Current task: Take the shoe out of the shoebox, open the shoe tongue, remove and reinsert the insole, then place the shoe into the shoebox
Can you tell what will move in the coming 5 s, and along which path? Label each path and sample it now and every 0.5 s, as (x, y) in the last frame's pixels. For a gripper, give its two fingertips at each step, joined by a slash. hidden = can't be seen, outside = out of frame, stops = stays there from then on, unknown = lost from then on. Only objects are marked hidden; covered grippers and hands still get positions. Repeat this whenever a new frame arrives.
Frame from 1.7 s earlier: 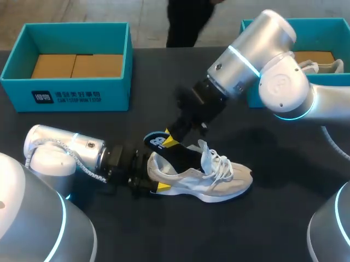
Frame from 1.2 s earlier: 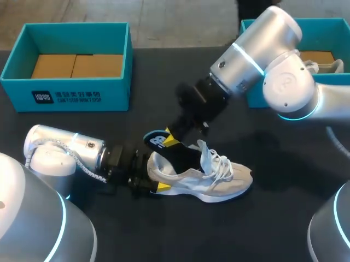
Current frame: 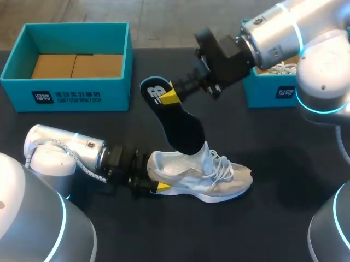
black and blue insole: (175, 117) (176, 109) (187, 98) (199, 87) (213, 76) (231, 72) (254, 90) (261, 101) (266, 109) stops
robot's left gripper: (174, 165)/(170, 186) (174, 165)/(170, 186) (174, 165)/(170, 186) (174, 165)/(170, 186) (174, 165)/(170, 186) (174, 165)/(170, 186) (174, 165)/(170, 186) (174, 165)/(170, 186) (172, 164)/(167, 188) (160, 162)/(153, 186) (137, 153)/(129, 176)
robot's right gripper: (161, 101)/(161, 100) (163, 98)/(162, 97) (164, 59)/(164, 59) (187, 60)/(187, 59) (206, 37)/(206, 37) (227, 37)/(227, 36) (255, 59)/(255, 59) (266, 73)/(266, 73) (265, 76)/(264, 75) stops

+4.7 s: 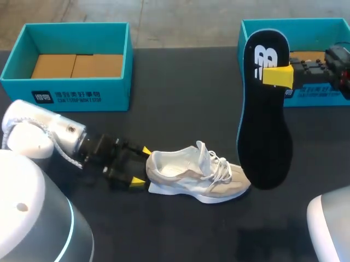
beige and white sneaker: (196, 177) (196, 177) (196, 177) (196, 177) (196, 177) (196, 177) (196, 177) (196, 177) (196, 177) (196, 175) (193, 171)
robot's left gripper: (151, 158)/(144, 182) (130, 148)/(122, 172) (126, 146)/(118, 170) (137, 141)/(130, 165) (144, 146)/(139, 171) (152, 139)/(147, 165) (170, 132)/(164, 158) (185, 136)/(180, 159) (189, 146)/(187, 160) (189, 158)/(189, 159) (186, 154)/(186, 155)

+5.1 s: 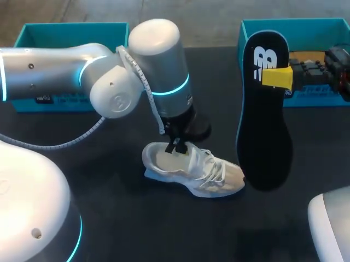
beige and white sneaker: (192, 170) (175, 168) (155, 169) (157, 178) (175, 188) (189, 196) (193, 199) (196, 200) stops
robot's left gripper: (185, 153)/(185, 154) (175, 148)/(173, 148) (161, 151)/(160, 151) (165, 161)/(163, 161) (185, 169)/(183, 169) (200, 179)/(198, 179) (202, 183)/(201, 183) (210, 183)/(194, 183) (226, 163)/(194, 170) (214, 128)/(185, 144) (200, 122)/(176, 143)

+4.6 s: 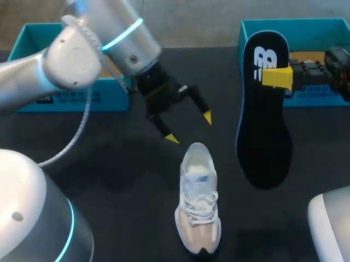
black and blue insole: (265, 110) (265, 110) (265, 110) (265, 110) (269, 98) (264, 77) (247, 72) (240, 87) (236, 92) (218, 94) (209, 90)
robot's left gripper: (208, 123)/(180, 140) (199, 119)/(177, 141) (190, 107)/(177, 131) (176, 97)/(176, 121) stops
robot's right gripper: (263, 78)/(262, 78) (263, 78)/(262, 78) (263, 78)/(262, 78) (263, 78)/(262, 78) (265, 66)/(265, 66) (260, 38)/(260, 37) (236, 32)/(235, 32) (225, 54)/(225, 55) (225, 61)/(225, 61) (209, 61)/(209, 62) (200, 58)/(200, 58)

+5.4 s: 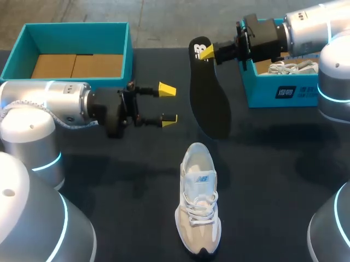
black and blue insole: (209, 90) (209, 90) (209, 90) (208, 90) (207, 91) (206, 93) (189, 103) (170, 107) (160, 103) (157, 95) (156, 90)
robot's left gripper: (176, 93)/(177, 117) (196, 89)/(196, 107) (204, 94)/(204, 101) (203, 89)/(203, 94) (205, 92)/(205, 93) (202, 93)/(202, 94) (184, 105)/(184, 106) (159, 106)/(160, 108) (154, 102)/(154, 104) (154, 91)/(154, 93) (150, 93)/(150, 94)
robot's right gripper: (200, 58)/(201, 58) (200, 58)/(201, 59) (200, 58)/(201, 58) (200, 58)/(201, 58) (200, 58)/(201, 59) (200, 56)/(203, 69) (205, 67)/(208, 88) (207, 76)/(209, 97) stops

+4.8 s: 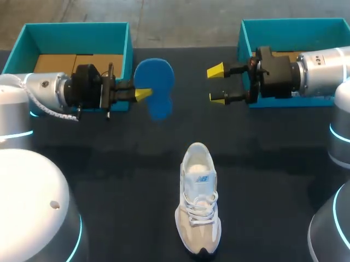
black and blue insole: (156, 87) (156, 93) (159, 96) (162, 101) (168, 104) (171, 103) (173, 103) stops
robot's left gripper: (151, 88)/(151, 90) (151, 93)/(151, 94) (154, 92)/(154, 92) (156, 91)/(156, 90) (164, 93)/(164, 92) (166, 91)/(166, 90) (168, 90)/(168, 89) stops
robot's right gripper: (207, 76)/(210, 96) (207, 76)/(210, 96) (207, 76)/(210, 97) (207, 76)/(210, 97) (206, 76)/(211, 95) (203, 66)/(217, 82) (192, 59)/(217, 71) (181, 53)/(217, 61) (164, 64)/(203, 61) (163, 59)/(203, 55) (182, 59)/(220, 65)

